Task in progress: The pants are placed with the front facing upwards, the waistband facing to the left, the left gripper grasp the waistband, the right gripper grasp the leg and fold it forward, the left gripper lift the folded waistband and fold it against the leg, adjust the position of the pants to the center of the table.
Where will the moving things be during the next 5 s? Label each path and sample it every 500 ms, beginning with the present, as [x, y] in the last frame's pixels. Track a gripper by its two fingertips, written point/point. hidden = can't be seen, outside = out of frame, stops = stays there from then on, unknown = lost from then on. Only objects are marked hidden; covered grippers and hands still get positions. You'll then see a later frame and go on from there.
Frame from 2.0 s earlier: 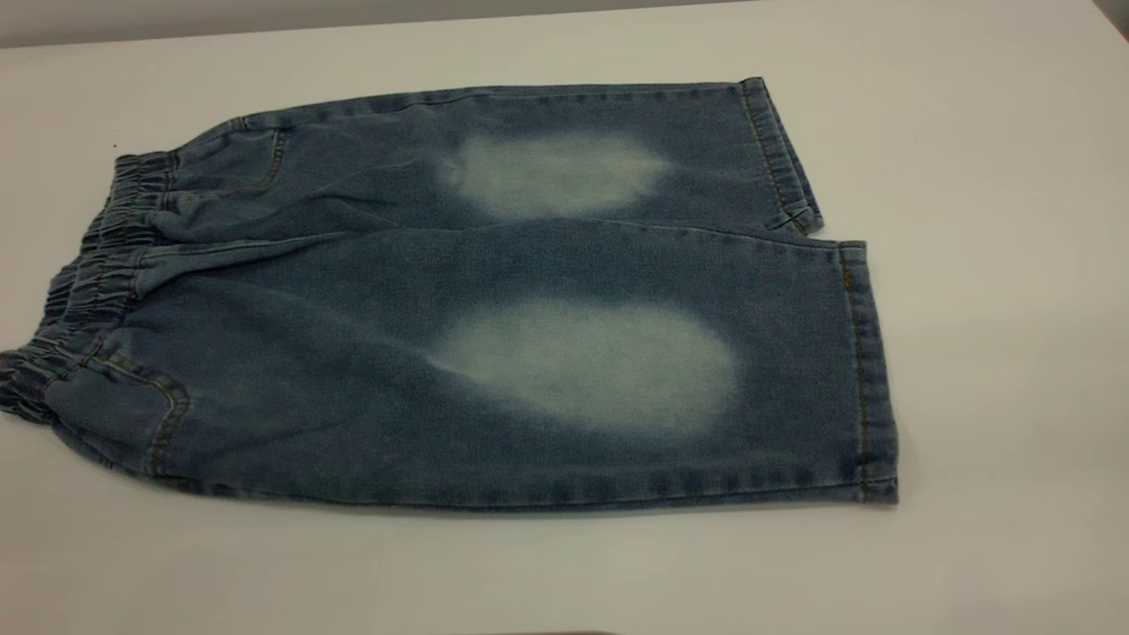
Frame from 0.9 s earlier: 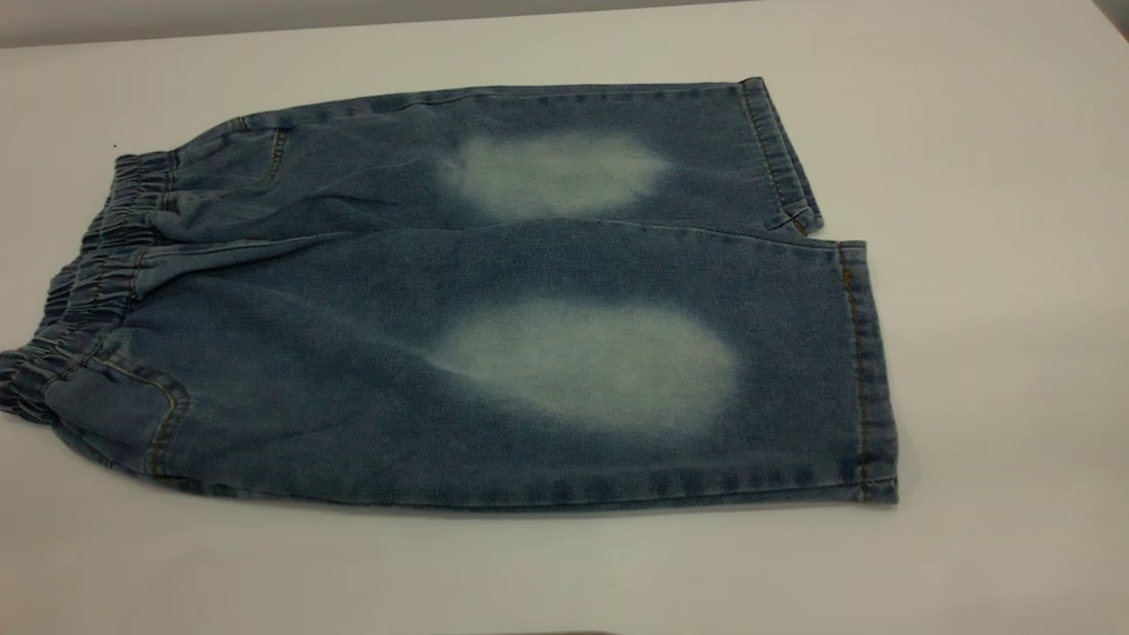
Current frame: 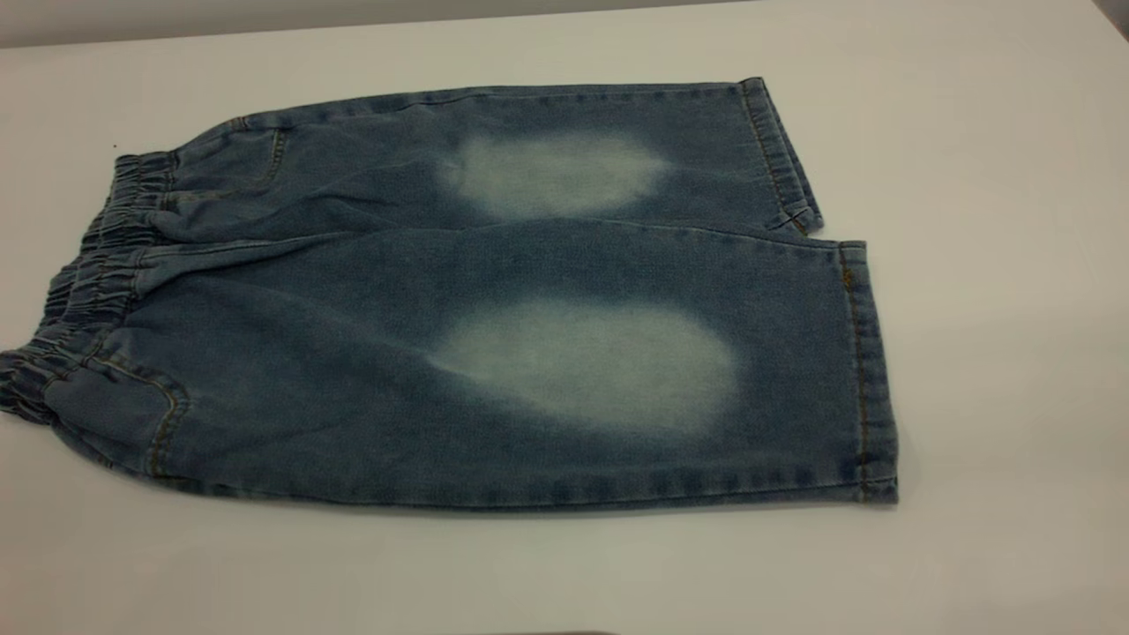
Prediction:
left gripper: outside outside outside outside [54, 347]/[0, 401] [76, 375]/[17, 411] [79, 406]/[56, 417] [114, 339]/[94, 342] [138, 257]/[116, 261] stops
right gripper: outside outside outside [975, 179]/[1089, 225] [967, 162]/[1080, 208] [968, 159]/[1080, 206] [969, 174]/[1081, 221] [972, 363]/[1088, 422] [858, 434]/[958, 510] [811, 470]/[896, 548] [789, 436]/[853, 500]

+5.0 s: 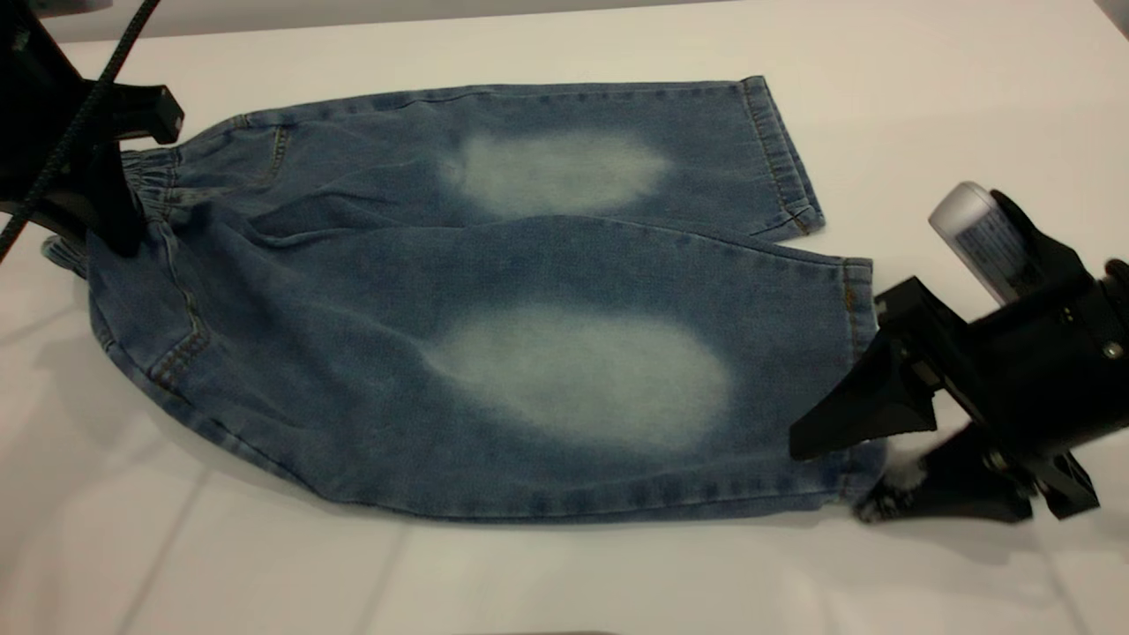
blue denim pants: [494, 302] [465, 291] [450, 243] [460, 179] [460, 150] [454, 169] stops
left gripper: [138, 252]/[116, 258] [129, 247]/[108, 252] [142, 177]/[125, 187] [164, 63]/[150, 76] [150, 18]/[138, 29] [155, 84]/[144, 98] [171, 118]/[159, 132] [195, 110]/[172, 140] [185, 100]/[150, 160] [160, 100]/[109, 162] [138, 104]/[57, 141]
right gripper: [792, 443]/[859, 510] [752, 353]/[781, 386] [698, 146]/[710, 173] [711, 29]/[721, 52] [755, 30]/[765, 49] [742, 64]/[753, 81] [732, 60]/[744, 81] [725, 50]/[745, 88] [706, 29]/[737, 95] [680, 17]/[714, 93] [656, 16]/[691, 95]

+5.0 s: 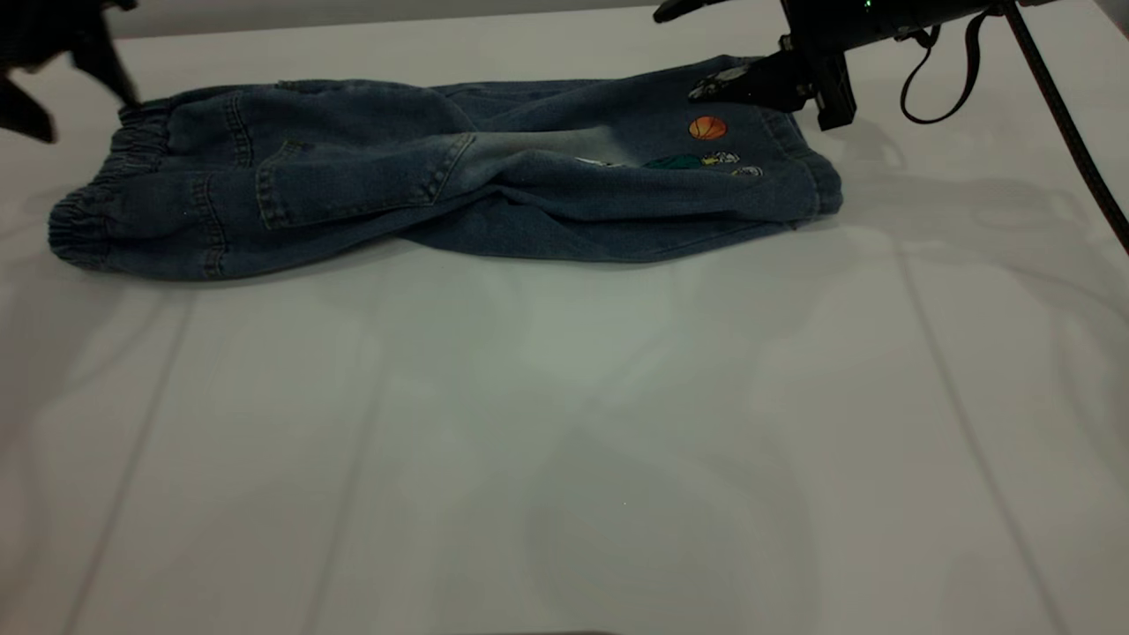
blue denim pants: [448, 173] [448, 173] [448, 173] [448, 173] [449, 173] [454, 169] [473, 155] [496, 139] [512, 138] [563, 143] [589, 150]
left gripper: [136, 104]/[53, 139] [73, 177]/[2, 226] [95, 166]/[32, 219] [119, 190]/[49, 258] [150, 221]/[94, 281] [150, 217]/[134, 244] [152, 114]/[145, 122] [150, 0]/[141, 0] outside outside outside
right gripper: [654, 16]/[690, 95] [646, 18]/[683, 97] [644, 21]/[681, 99] [643, 27]/[680, 103] [638, 30]/[675, 106] [602, 22]/[643, 97] [504, 51]/[558, 113] [467, 138]/[527, 184] [494, 90]/[556, 141] outside outside

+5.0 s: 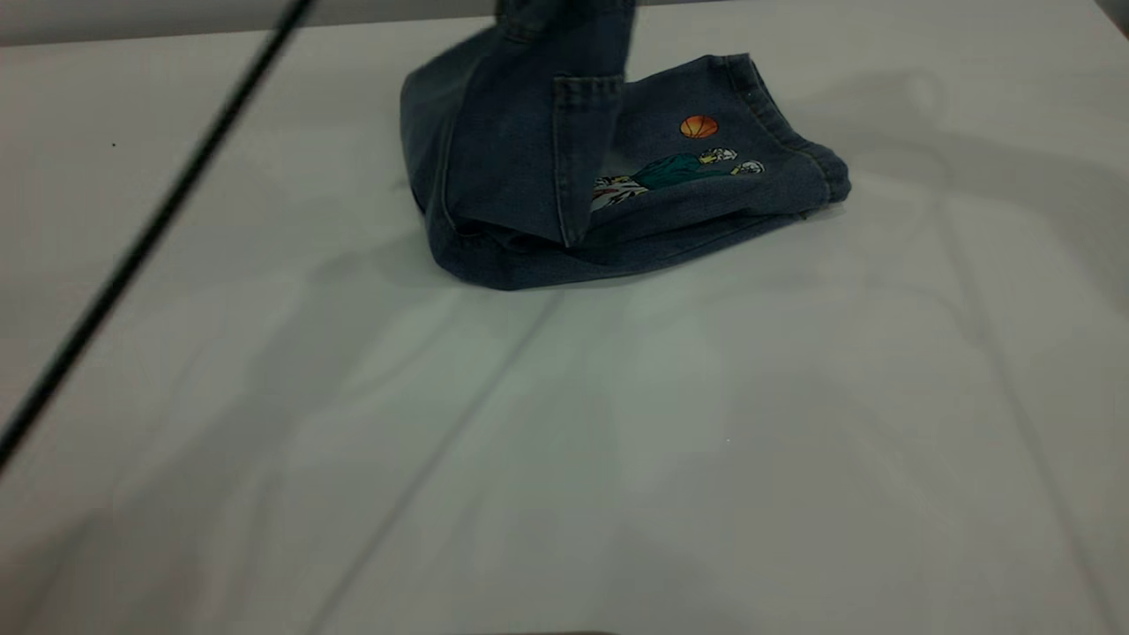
blue denim pants: [589, 150] [608, 157] [621, 162] [621, 162] [621, 162] [631, 176] [632, 176] [631, 176] [629, 178] [600, 200] [591, 203]
right gripper: outside outside outside outside [621, 159]/[706, 131] [611, 240]/[702, 237] [506, 153]/[613, 128] [580, 92]/[667, 57] [617, 195]/[706, 172] [576, 233]/[668, 235] [536, 139]/[631, 135]

